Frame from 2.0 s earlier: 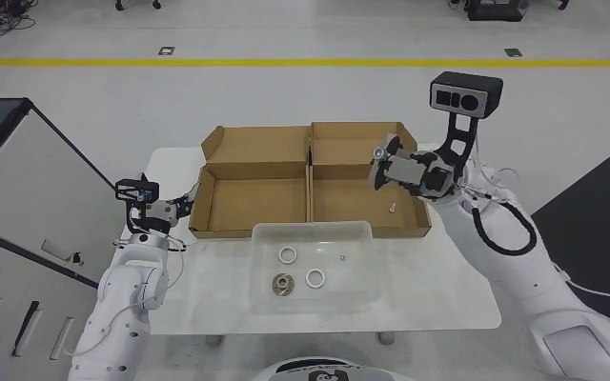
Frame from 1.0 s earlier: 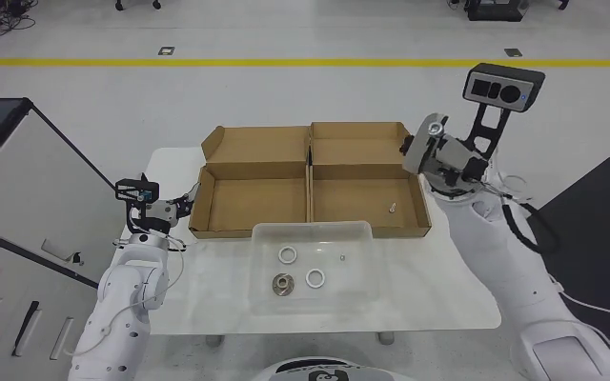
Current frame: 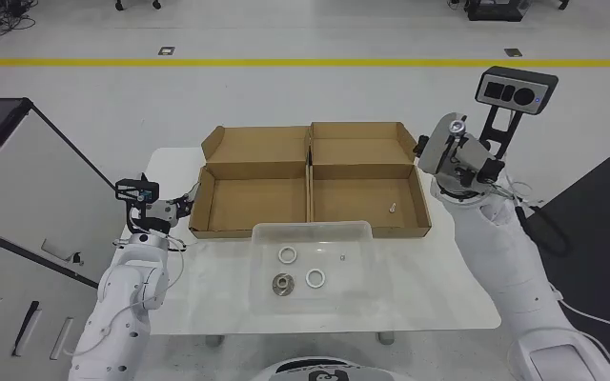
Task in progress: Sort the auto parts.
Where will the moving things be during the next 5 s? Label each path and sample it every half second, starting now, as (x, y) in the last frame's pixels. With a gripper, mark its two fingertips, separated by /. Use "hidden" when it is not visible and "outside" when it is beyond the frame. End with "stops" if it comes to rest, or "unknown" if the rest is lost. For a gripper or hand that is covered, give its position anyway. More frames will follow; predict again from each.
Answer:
small silver bolt: (457, 127) (457, 127) (457, 127) (428, 139) (394, 172) (382, 192) (379, 192) (368, 188) (366, 190) (366, 194) hidden
robot's right gripper: (442, 140)/(441, 140) (442, 140)/(441, 140) (442, 140)/(441, 140) (421, 150)/(420, 150) (396, 177)/(396, 176) (380, 195)/(380, 194) (387, 195)/(387, 194) (370, 188)/(370, 187) (373, 185)/(373, 185) (374, 189)/(374, 189) (372, 196)/(372, 195)

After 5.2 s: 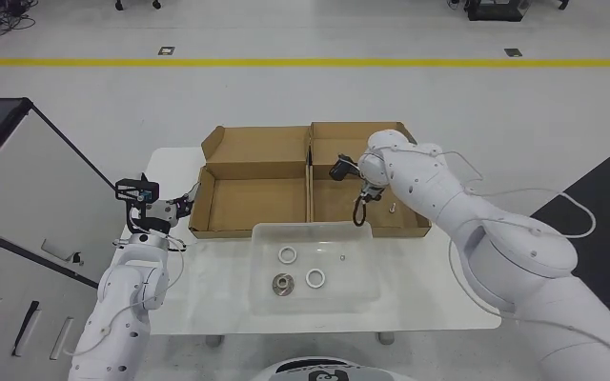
robot's right gripper: (371, 198)/(371, 198) (369, 200)/(376, 192) (360, 193)/(377, 171) (349, 193)/(369, 157) (350, 205)/(372, 161) (334, 223)/(349, 170) (347, 274)/(347, 214) (353, 285)/(350, 226) (346, 292)/(343, 236) (340, 293)/(340, 245) (342, 284)/(343, 249)

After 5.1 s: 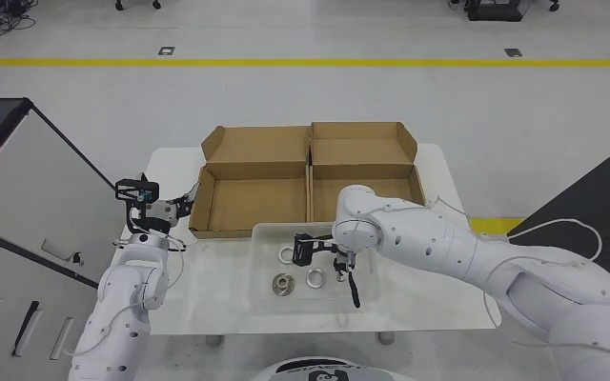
small silver bolt: hidden hidden hidden hidden hidden hidden hidden hidden hidden (338, 242) (332, 216)
robot's right gripper: (342, 283)/(344, 248) (338, 278)/(342, 247) (337, 271)/(341, 245) (338, 271)/(343, 247) (339, 271)/(343, 248) (341, 266)/(344, 250) (344, 258)/(344, 258) (337, 259)/(338, 259) (335, 259)/(335, 259) (340, 242)/(340, 241) (330, 217)/(330, 217)

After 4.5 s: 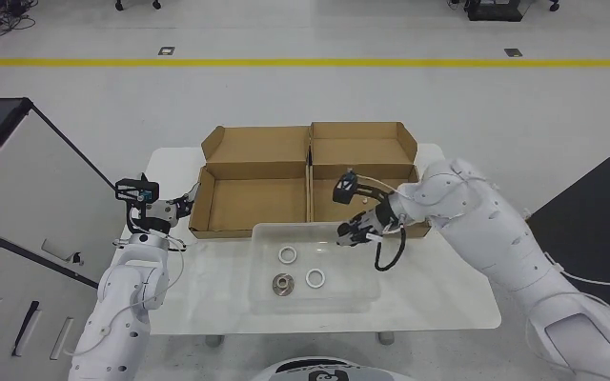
small silver bolt: (338, 242) (332, 216) (335, 207) (380, 184) (415, 171) (475, 140) (466, 140) (437, 150) (420, 160) (431, 161) (444, 159)
robot's right gripper: (340, 242)/(340, 241) (330, 217)/(330, 217) (333, 208)/(332, 208) (368, 186)/(367, 186) (411, 172)/(410, 172) (480, 135)/(478, 135) (414, 155)/(413, 155) (427, 154)/(425, 154) (427, 158)/(426, 158) (416, 165)/(415, 165) (434, 163)/(432, 163)

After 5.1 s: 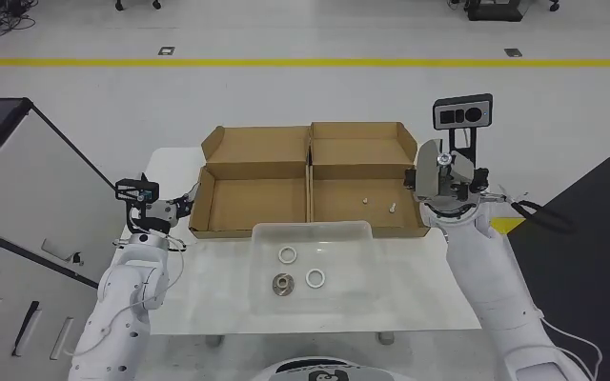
small silver bolt: (444, 159) (424, 155) (400, 168) (373, 163) (368, 173) hidden hidden hidden hidden hidden (376, 195)
robot's right gripper: (434, 163)/(432, 163) (416, 159)/(415, 159) (399, 170)/(399, 170) (375, 163)/(375, 163) (370, 175)/(370, 175) (365, 180)/(365, 180) (366, 183)/(366, 183) (370, 188)/(370, 187) (373, 189)/(374, 189) (376, 194)/(377, 194) (369, 197)/(389, 189)

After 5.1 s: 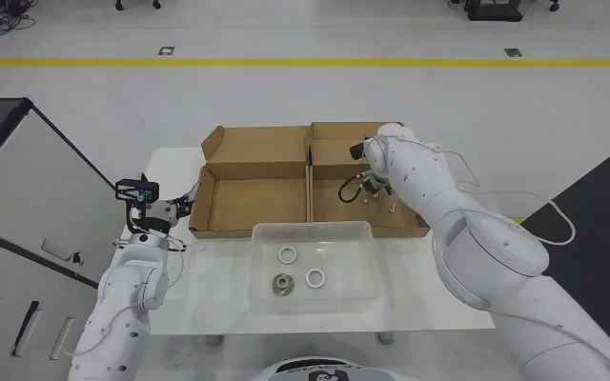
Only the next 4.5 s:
robot's left gripper: (139, 176)/(201, 184) (139, 176)/(201, 184) (139, 176)/(201, 184) (139, 176)/(201, 184) (139, 176)/(201, 184) (139, 176)/(201, 184) (142, 171)/(204, 182) (213, 161)/(257, 206) (258, 186)/(284, 244) (291, 208)/(310, 265)
robot's right gripper: (368, 196)/(391, 187) (346, 170)/(387, 154) (341, 160)/(372, 143) (368, 186)/(389, 164) (390, 199)/(401, 184) stops

